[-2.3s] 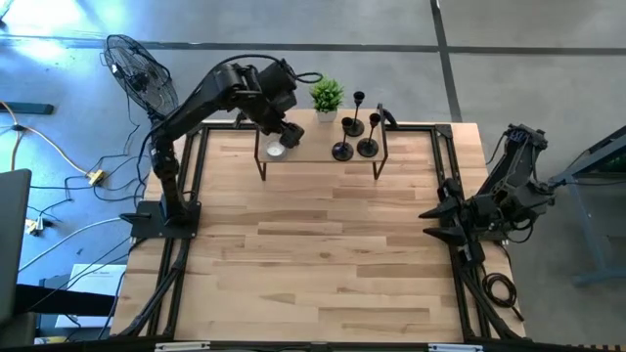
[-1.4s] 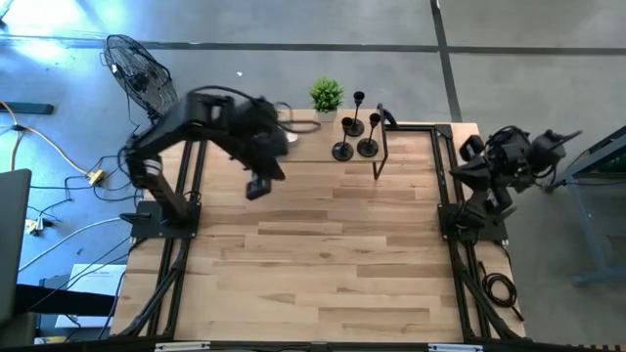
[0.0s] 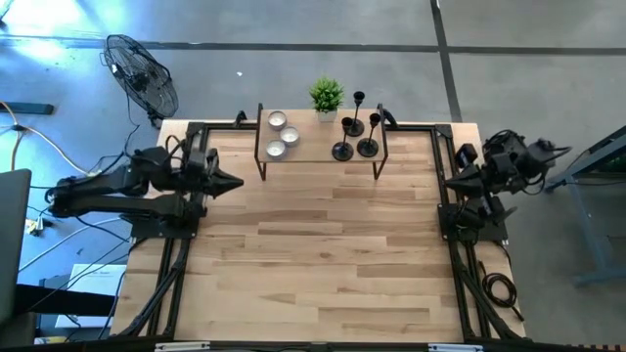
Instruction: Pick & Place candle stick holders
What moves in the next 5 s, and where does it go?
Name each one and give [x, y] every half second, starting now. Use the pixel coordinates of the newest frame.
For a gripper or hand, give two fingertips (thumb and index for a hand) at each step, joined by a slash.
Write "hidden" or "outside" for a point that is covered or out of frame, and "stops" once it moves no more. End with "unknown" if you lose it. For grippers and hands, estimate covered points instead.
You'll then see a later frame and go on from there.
robot's left gripper: [245, 182]/[245, 182] [249, 194]/[249, 194] [247, 201]/[247, 201] [249, 206]/[249, 206] stops
robot's right gripper: [444, 185]/[444, 185] [438, 193]/[438, 193] [427, 204]/[427, 204] [421, 208]/[421, 208] [412, 221]/[412, 221] [405, 221]/[405, 221] [398, 211]/[398, 211] [393, 202]/[393, 202] [392, 196]/[392, 196] stops

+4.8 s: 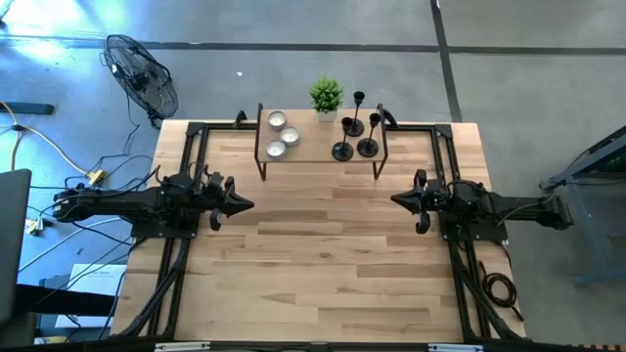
robot's left gripper: [254, 206]/[254, 206] [254, 206]/[254, 206] [247, 206]/[247, 206] [239, 211]/[239, 211] [241, 202]/[241, 202] [243, 201]/[243, 201] [248, 205]/[248, 205] stops

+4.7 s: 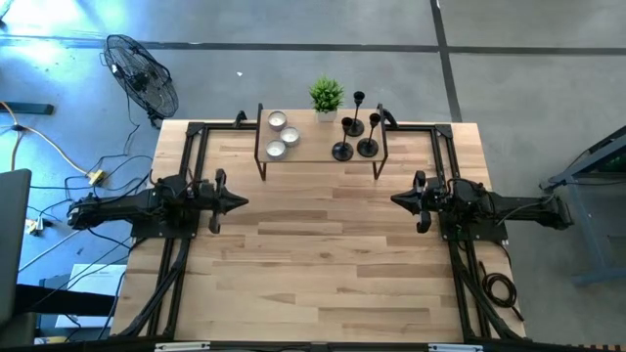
human hand: outside outside outside outside outside [34, 319]/[47, 311] [51, 319]/[64, 312] [67, 312]/[79, 314] outside outside outside

